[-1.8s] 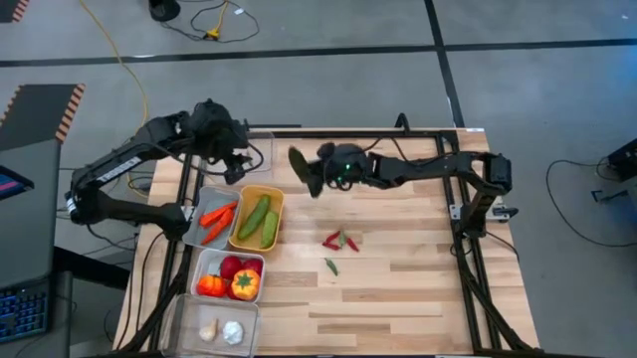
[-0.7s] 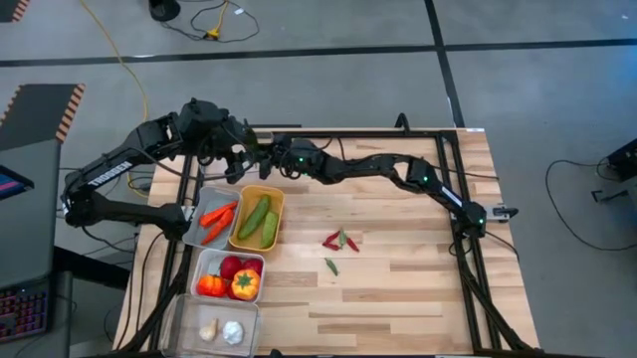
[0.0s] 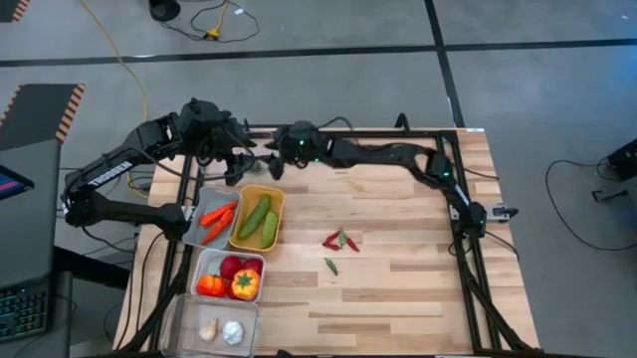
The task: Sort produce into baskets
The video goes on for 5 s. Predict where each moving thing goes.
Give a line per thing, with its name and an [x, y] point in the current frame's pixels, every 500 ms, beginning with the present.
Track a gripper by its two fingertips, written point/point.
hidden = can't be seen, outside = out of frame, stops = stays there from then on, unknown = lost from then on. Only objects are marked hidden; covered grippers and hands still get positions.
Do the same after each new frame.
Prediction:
robot's left gripper: [257, 146]/[259, 157] [266, 171]/[266, 183] [310, 224]/[306, 236] [334, 259]/[328, 270] [333, 263]/[329, 273] [332, 266]/[330, 269] [323, 242]/[322, 244] [283, 169]/[283, 171] [258, 146]/[259, 150] stops
robot's right gripper: [257, 157]/[264, 147] [312, 156]/[318, 142] [352, 186]/[358, 172] [370, 220]/[374, 205] [372, 235]/[375, 220] [370, 238]/[372, 222] [369, 238]/[372, 222] [367, 238]/[370, 223] [362, 238]/[365, 223] [357, 252]/[361, 238] [354, 258]/[358, 247]

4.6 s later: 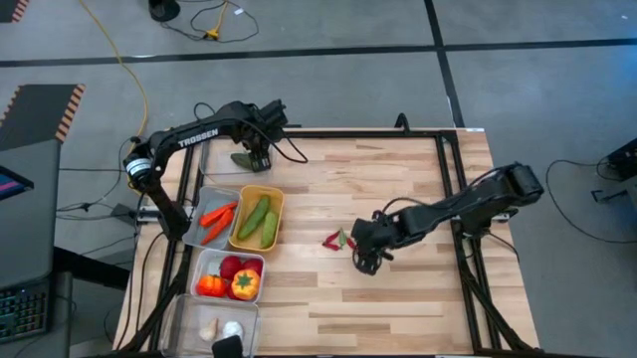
small red chili: [351, 244] hidden hidden hidden hidden [278, 153] [261, 151] hidden [270, 158] stops
robot's left gripper: [257, 142]/[260, 152] [259, 142]/[262, 152] [260, 142]/[262, 152] [254, 146]/[256, 156] [242, 148]/[244, 155] [233, 145]/[235, 152] [233, 146]/[236, 153] [233, 146]/[236, 153] [233, 148]/[236, 154] [253, 158]/[255, 169] [288, 188]/[287, 200]
robot's right gripper: [357, 254]/[361, 241] [353, 258]/[357, 247] [352, 249]/[354, 245] [347, 246]/[347, 245] [316, 221]/[317, 220] [289, 165]/[290, 164] [261, 155]/[262, 154] [252, 155]/[254, 152] [260, 159]/[266, 150] [310, 143]/[314, 131] [354, 173]/[358, 162]

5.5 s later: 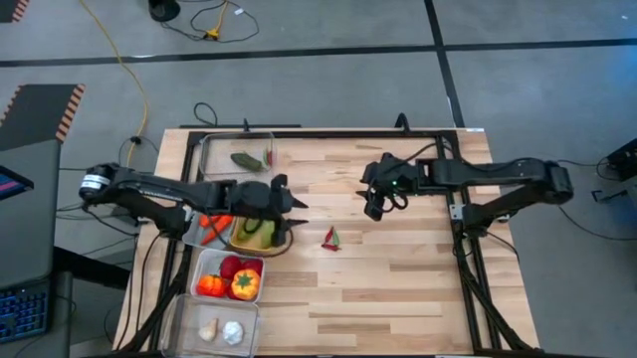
robot's left gripper: [308, 207]/[308, 220] [333, 234]/[332, 246] [334, 243]/[333, 254] [331, 244]/[330, 254] [331, 247]/[330, 250] [317, 218]/[316, 221] [275, 168]/[274, 171] [249, 143]/[250, 147] [251, 139]/[254, 150] stops
robot's right gripper: [357, 192]/[361, 181] [351, 194]/[355, 184] [353, 197]/[357, 186] [353, 197]/[356, 186] [353, 197]/[356, 186] [353, 197]/[357, 186] [353, 197]/[357, 186] [353, 197]/[357, 186] [350, 201]/[356, 192] [335, 233]/[341, 225] [333, 238]/[340, 231]

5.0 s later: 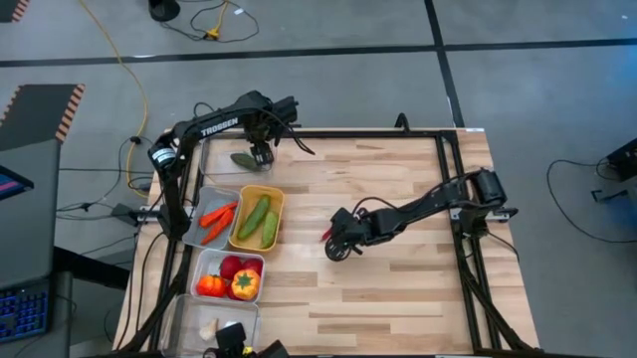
small green chili: hidden hidden hidden [296, 204] [289, 157] [283, 142] [258, 143] [252, 153] [262, 166] stops
robot's left gripper: [254, 138]/[256, 149] [252, 138]/[254, 148] [253, 138]/[256, 147] [255, 154]/[255, 163] [252, 169]/[253, 177] [262, 177]/[263, 186] [254, 183]/[254, 193] [245, 185]/[246, 195] [246, 187]/[247, 197] [245, 187]/[247, 197] [246, 195]/[247, 205]
robot's right gripper: [333, 238]/[340, 231] [335, 238]/[339, 233] [332, 238]/[334, 235] [297, 206]/[299, 203] [289, 160]/[291, 157] [284, 143]/[286, 141] [257, 143]/[259, 140] [245, 148]/[248, 144] [245, 148]/[253, 138] [285, 158]/[289, 144] [309, 196]/[311, 181]

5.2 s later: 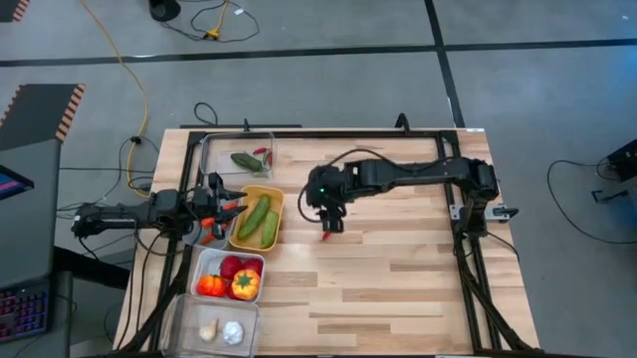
small red chili: [327, 234] [327, 234] [327, 234] hidden hidden hidden [275, 187] [259, 157] [254, 154] [261, 173] [263, 177]
robot's right gripper: [316, 212]/[316, 197] [329, 223]/[327, 209] [326, 239]/[323, 226] [324, 244]/[320, 232] [325, 242]/[323, 236] [313, 236]/[312, 233] [274, 190]/[274, 187] [257, 159]/[258, 156] [249, 157]/[250, 152] [251, 155]/[254, 146] [297, 154]/[298, 146]

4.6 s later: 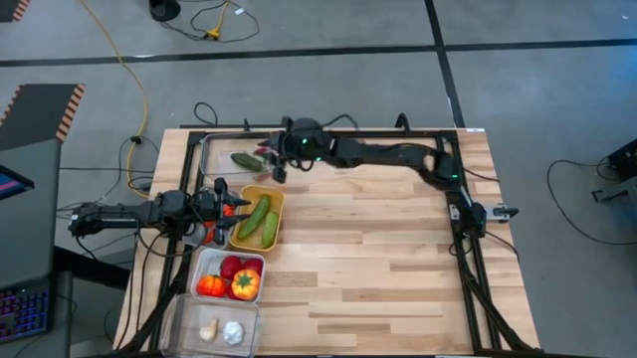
robot's right gripper: [256, 153]/[258, 145] [309, 159]/[309, 151] [349, 178]/[350, 172] [370, 189]/[370, 185] [384, 191]/[385, 187] [391, 186]/[391, 182] [402, 185]/[402, 179] [411, 187]/[410, 182] [399, 195]/[400, 190] stops

